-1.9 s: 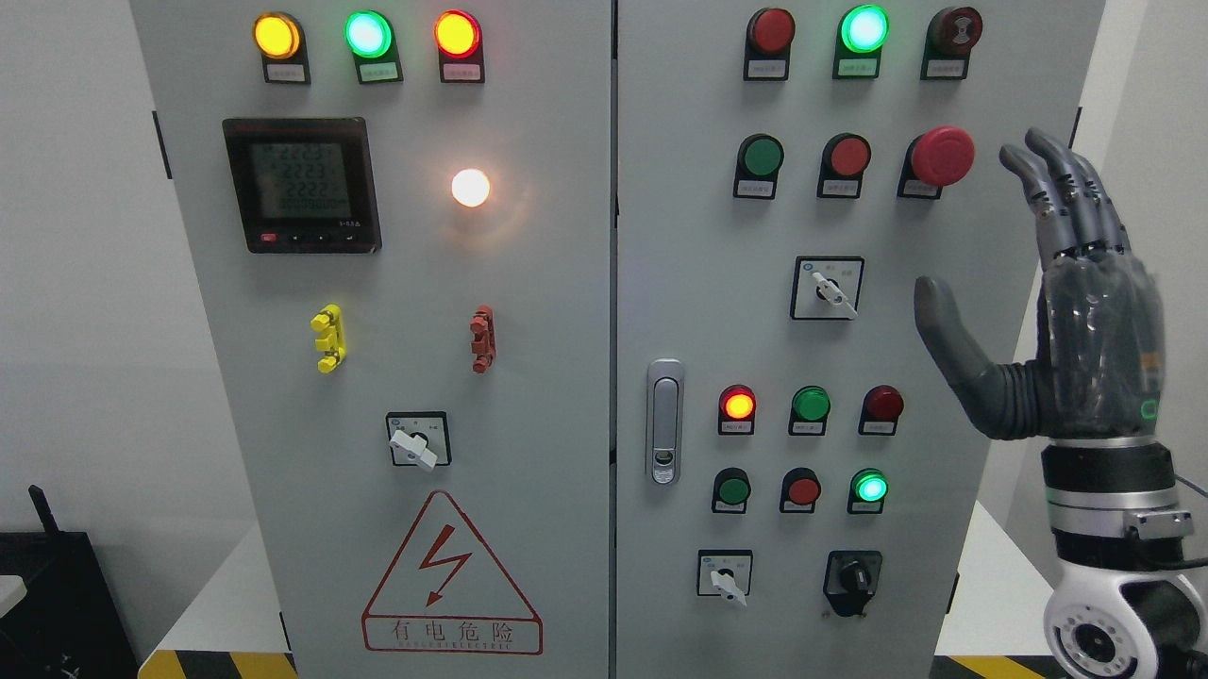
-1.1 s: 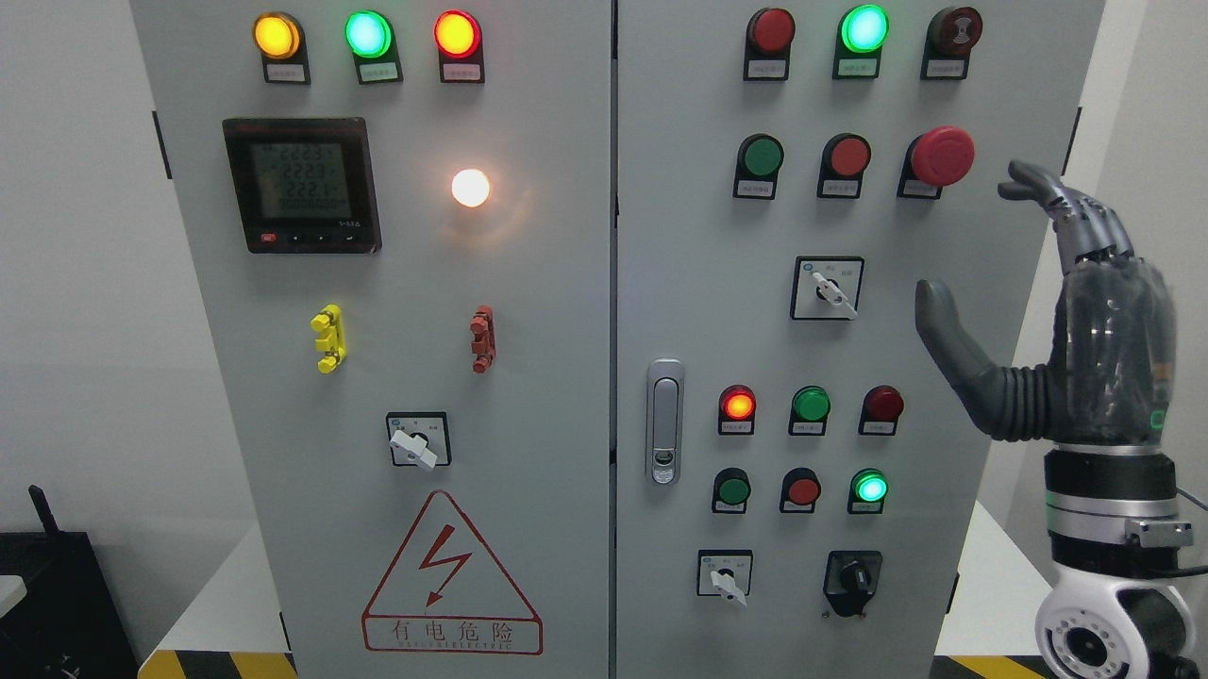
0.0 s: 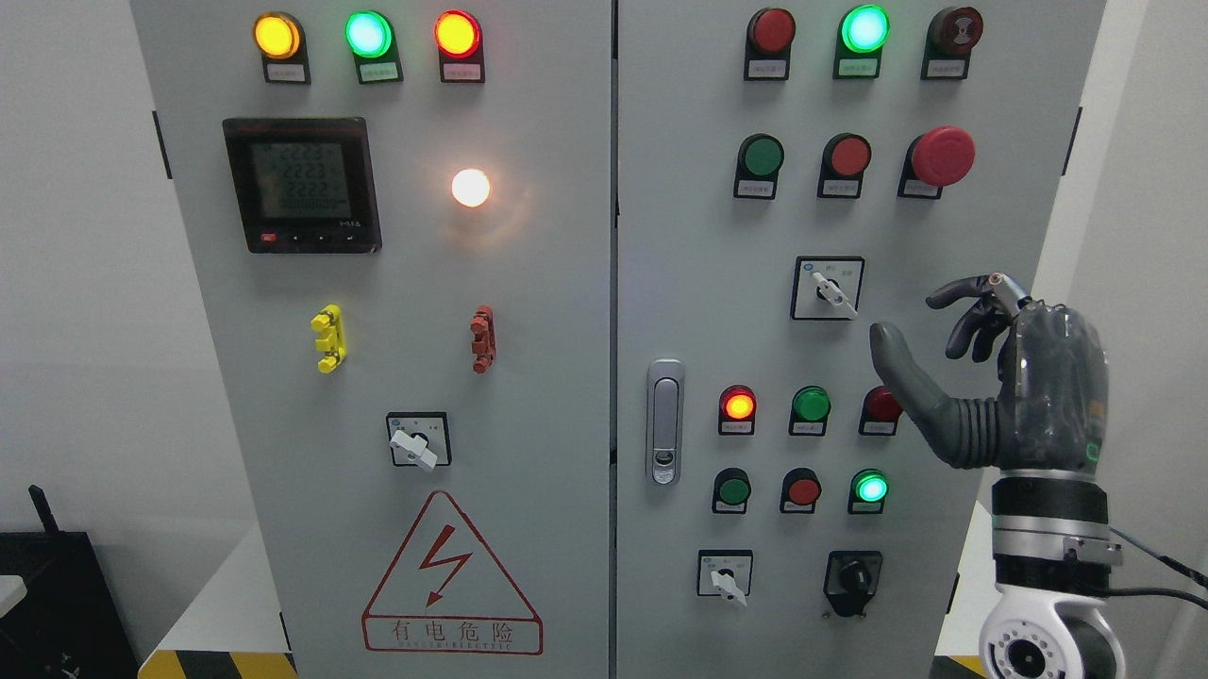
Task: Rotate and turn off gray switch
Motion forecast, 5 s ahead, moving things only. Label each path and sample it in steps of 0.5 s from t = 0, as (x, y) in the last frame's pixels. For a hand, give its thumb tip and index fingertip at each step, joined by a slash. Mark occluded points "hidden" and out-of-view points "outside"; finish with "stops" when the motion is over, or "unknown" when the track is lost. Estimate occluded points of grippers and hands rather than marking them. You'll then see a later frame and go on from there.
robot hand: (880, 328)/(931, 302) (858, 313)/(909, 300) (826, 308)/(880, 300) (810, 309)/(866, 295) (806, 308)/(861, 294) (806, 306)/(858, 296) (807, 301)/(857, 296) stops

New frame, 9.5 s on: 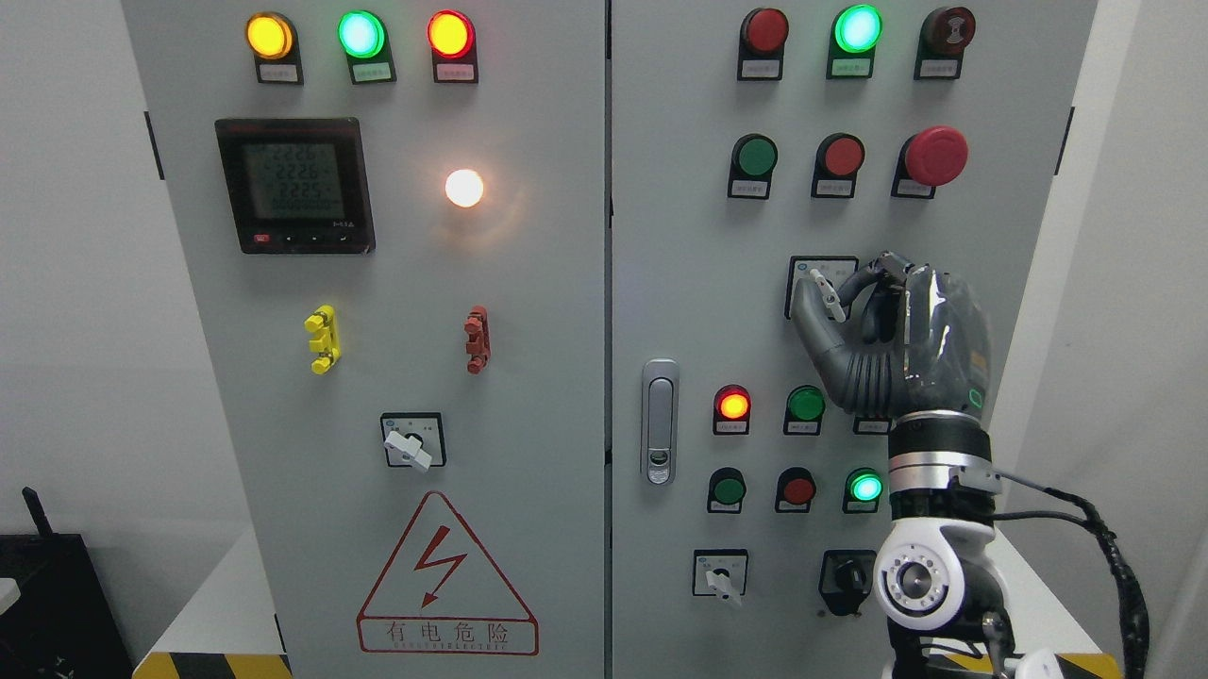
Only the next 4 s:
robot hand: (802, 285)/(838, 298) (808, 283)/(838, 309) (813, 279)/(840, 313) (809, 279)/(840, 313) (805, 280)/(840, 314) (805, 279)/(841, 314) (810, 284)/(842, 314) (811, 330)/(840, 320) (812, 375)/(838, 326)

